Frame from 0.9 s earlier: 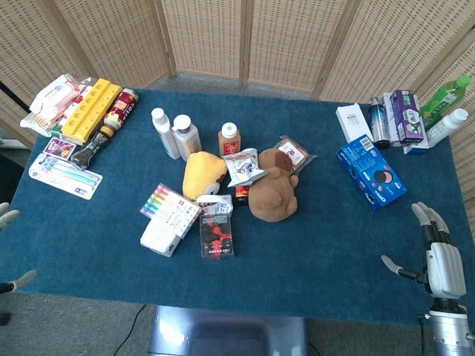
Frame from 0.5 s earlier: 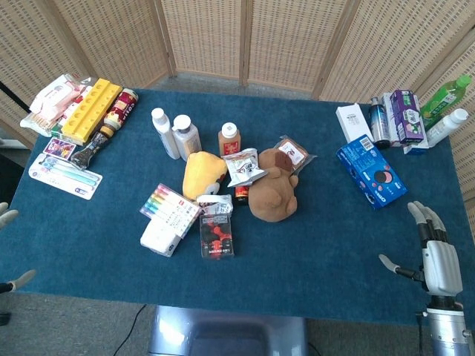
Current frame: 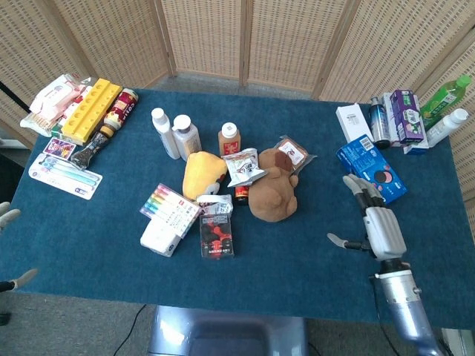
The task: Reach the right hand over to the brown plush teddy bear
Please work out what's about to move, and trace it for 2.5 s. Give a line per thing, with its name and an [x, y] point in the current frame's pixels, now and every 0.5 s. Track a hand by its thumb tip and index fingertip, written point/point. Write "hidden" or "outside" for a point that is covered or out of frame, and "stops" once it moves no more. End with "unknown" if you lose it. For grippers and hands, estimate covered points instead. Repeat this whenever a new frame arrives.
right robot hand: [328, 234]/[344, 177] [289, 214]/[298, 158] [258, 198]/[263, 145] [244, 191]/[250, 140] [240, 188]/[248, 142] [240, 188]/[250, 148]

